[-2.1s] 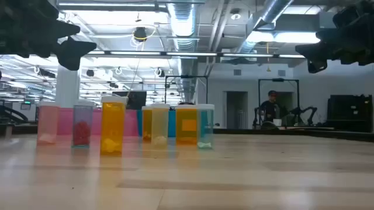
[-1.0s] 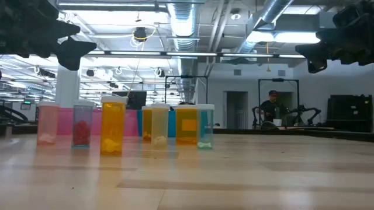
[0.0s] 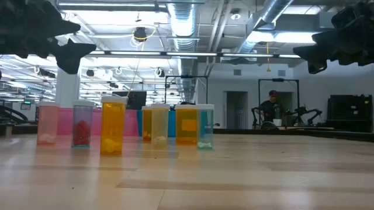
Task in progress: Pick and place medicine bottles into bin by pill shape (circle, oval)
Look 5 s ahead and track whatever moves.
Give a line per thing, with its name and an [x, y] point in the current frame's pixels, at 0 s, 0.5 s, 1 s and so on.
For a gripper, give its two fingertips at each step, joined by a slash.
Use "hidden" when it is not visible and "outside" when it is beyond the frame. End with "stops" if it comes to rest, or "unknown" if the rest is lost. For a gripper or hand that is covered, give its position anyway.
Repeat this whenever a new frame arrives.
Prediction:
robot's left gripper: [95, 49]/[80, 31] [101, 58]/[98, 36] [101, 58]/[99, 37] [107, 22]/outside [127, 51]/[132, 36] [122, 106]/[120, 101] [122, 109]/[119, 107] [120, 109]/[118, 108] [118, 109]/[117, 109] [122, 105]/[118, 102] [136, 104]/[124, 106]
robot's right gripper: [310, 42]/[294, 53] [305, 32]/[294, 54] [295, 38]/[290, 60] [292, 45]/[289, 66] [292, 45]/[289, 66] stops

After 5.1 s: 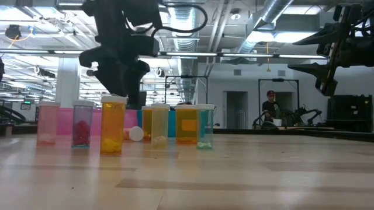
small amber bottle with orange pills: [131, 134] [131, 134] [131, 134] [131, 134] [137, 134] [141, 118] [154, 81] [180, 27] [193, 5] hidden hidden
wide amber bottle with white cap: [152, 124] [152, 124] [152, 124] [152, 124] [160, 124] [168, 124] [172, 124] stops
robot's left gripper: [137, 105]/[125, 106] [139, 116]/[121, 117] [137, 133]/[118, 134] [135, 136]/[122, 138] [130, 136]/[124, 137] [131, 127]/[126, 127] [135, 92]/[134, 91] [182, 25]/[184, 20] [190, 17]/[192, 11] [192, 9]/[195, 2] outside
robot's right gripper: [292, 48]/[289, 69] [292, 48]/[289, 69] [292, 48]/[289, 69] [292, 48]/[289, 69] [292, 48]/[289, 69] [292, 48]/[289, 69] [292, 46]/[289, 67] [289, 32]/[285, 49] [258, 10]/[258, 25] outside/[210, 1] outside

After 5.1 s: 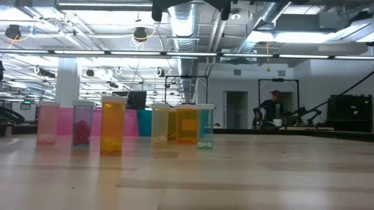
small amber bottle with orange pills: hidden hidden hidden hidden hidden hidden [200, 2] [201, 9] [201, 17] stops
robot's left gripper: outside outside outside outside outside [193, 3]/outside [180, 7]/outside [183, 10]/outside [197, 14]/outside [201, 19]/[200, 4] [202, 16]/[200, 3]
robot's right gripper: outside outside outside outside outside outside [201, 3]/[201, 8] [203, 16]/[202, 22] [206, 25]/[205, 30] [207, 20]/[205, 26] [207, 20]/[205, 26]

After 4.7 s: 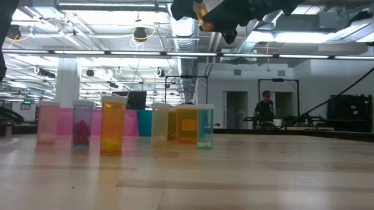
small amber bottle with orange pills: [202, 16] [202, 16] [202, 16] [193, 29] [185, 41] [184, 67] [183, 92] [183, 107] hidden hidden hidden
robot's left gripper: [202, 19]/[201, 4] [203, 14]/[201, 4] [203, 11]/[202, 5] [202, 12]/[201, 6] [185, 39]/[186, 35] [174, 87]/[176, 86] [180, 92]/[182, 92] [190, 102]/[192, 102] [189, 112]/[190, 113] [190, 117]/[191, 119] [189, 117]/[191, 120]
robot's right gripper: [207, 20]/[205, 26] [207, 20]/[205, 26] [207, 20]/[205, 26] [208, 19]/[205, 30] [234, 27]/[229, 43] outside/[274, 10] outside/[282, 6] outside/[282, 7] stops

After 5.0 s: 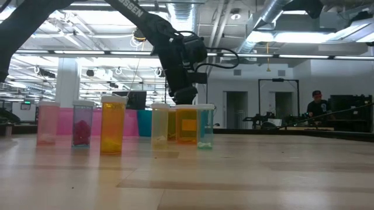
wide amber bottle with white cap: [172, 124] [172, 124] [172, 124] [172, 124] [172, 124] [172, 124] [172, 124] [172, 124] [172, 124] [173, 120] [176, 98]
robot's left gripper: [189, 117]/[191, 120] [189, 115]/[192, 118] [187, 95]/[191, 97] [177, 47]/[177, 41] [185, 71]/[182, 67] [189, 80]/[182, 76] [178, 102]/[167, 100] [177, 117]/[166, 117] [177, 116]/[169, 117] [175, 116]/[169, 117] [183, 90]/[179, 88]

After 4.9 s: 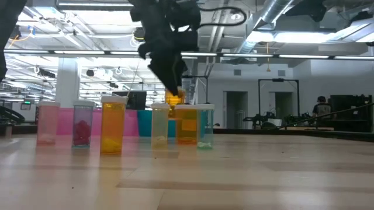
wide amber bottle with white cap: [175, 102] [181, 83] [175, 92] [171, 105] hidden hidden hidden hidden hidden hidden hidden
robot's left gripper: [181, 96]/[176, 95] [183, 80]/[182, 78] [177, 87]/[179, 86] [175, 102]/[175, 104] [174, 107]/[174, 109] [172, 115]/[173, 118] [172, 115]/[172, 118] [171, 115]/[172, 118] [172, 107]/[173, 110] [174, 83]/[173, 81] [155, 46]/[151, 35]

